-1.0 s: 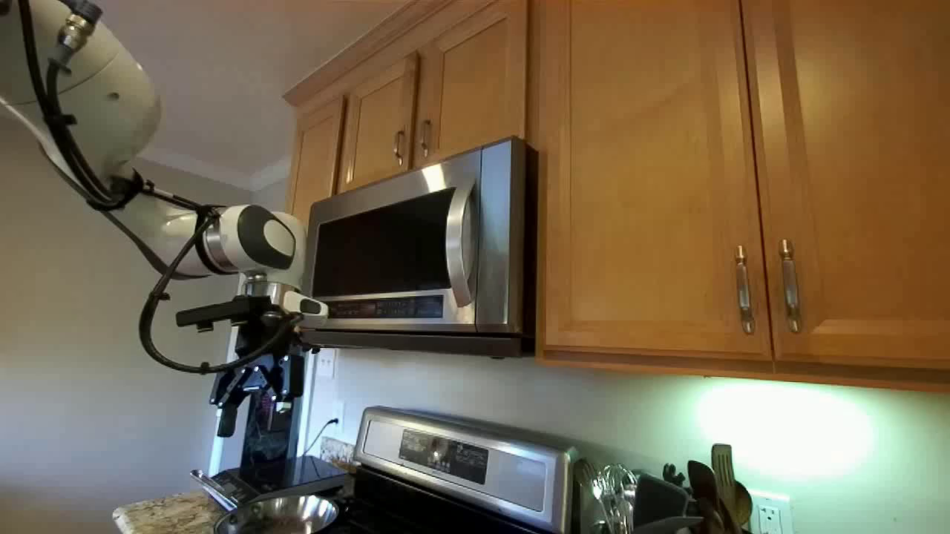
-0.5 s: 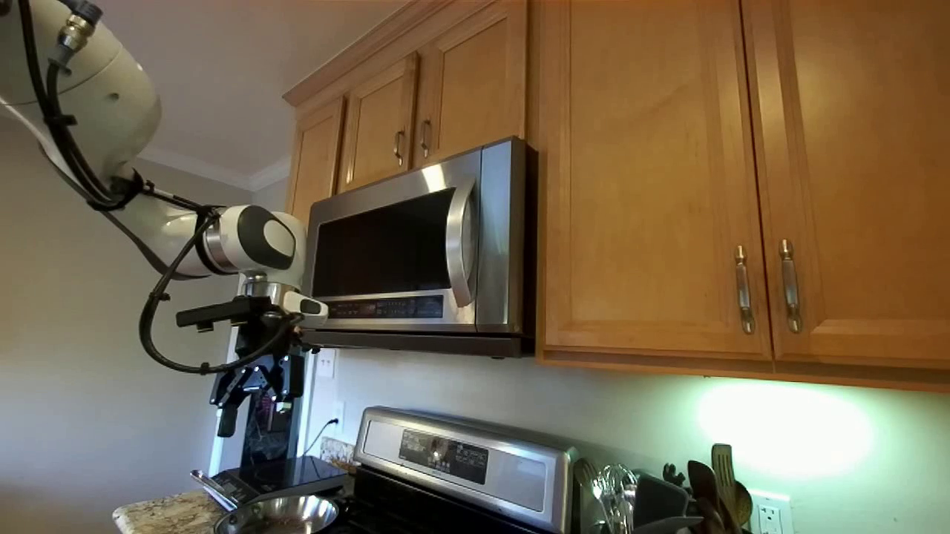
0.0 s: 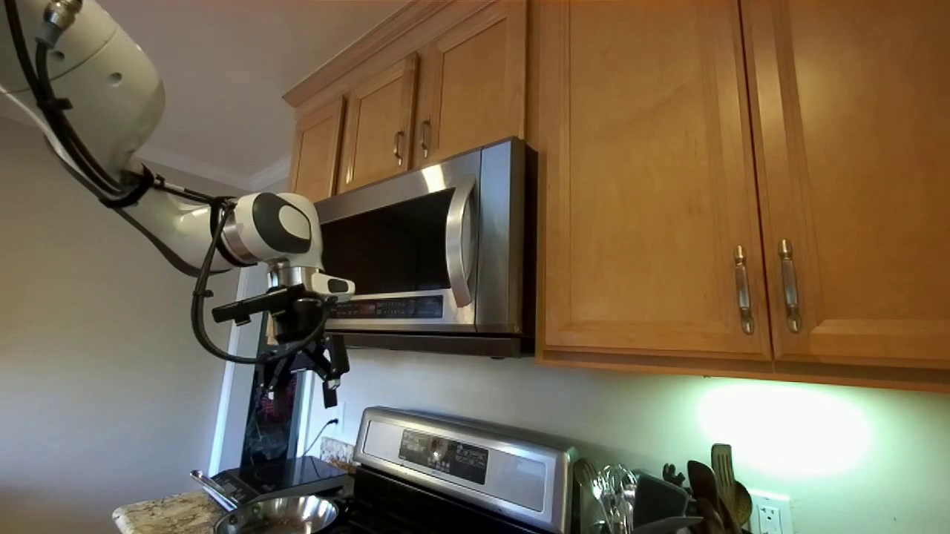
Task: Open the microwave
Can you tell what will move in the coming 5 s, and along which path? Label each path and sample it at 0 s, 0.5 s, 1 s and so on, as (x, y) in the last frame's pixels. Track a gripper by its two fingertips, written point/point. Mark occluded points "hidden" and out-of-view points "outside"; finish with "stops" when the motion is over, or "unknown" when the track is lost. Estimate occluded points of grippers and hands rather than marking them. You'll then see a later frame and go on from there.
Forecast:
gripper: (329, 409)/(283, 416) (362, 348)/(318, 366) (362, 345)/(318, 363) (374, 333)/(332, 349) (405, 302)/(369, 317) (443, 280)/(414, 291) (451, 266)/(424, 276) (451, 245)/(425, 258) (468, 249)/(442, 262) (476, 253)/(454, 264) (467, 264)/(454, 269)

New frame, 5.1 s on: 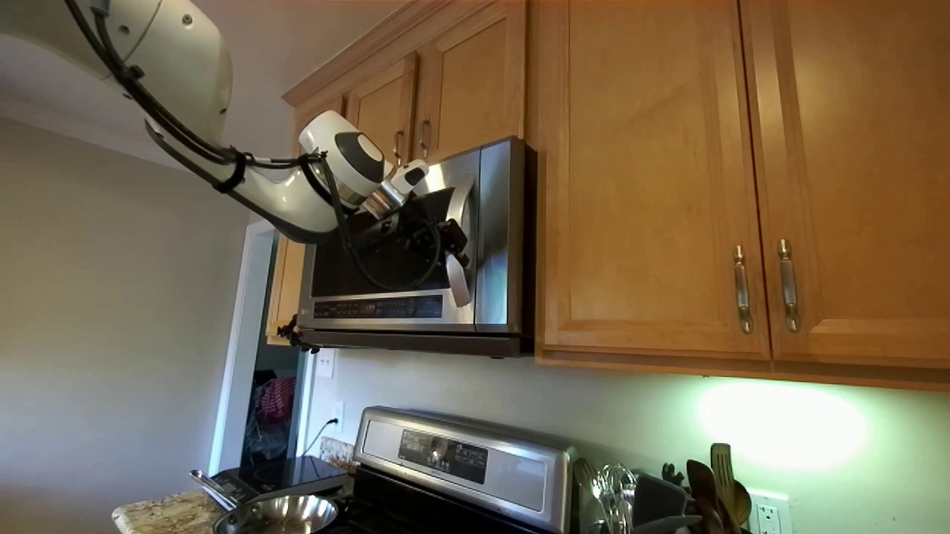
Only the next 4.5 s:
stainless steel microwave door: (389, 252) (386, 251) (372, 247) (354, 242) (342, 239) (332, 236) stops
gripper: (466, 265)/(454, 269) (464, 266)/(452, 270) (428, 260)/(417, 265) (389, 255)/(379, 261) (340, 283)/(317, 294) (304, 285)/(278, 303) (287, 269)/(267, 291) (292, 265)/(272, 288) (290, 245)/(266, 269) (305, 209)/(277, 234)

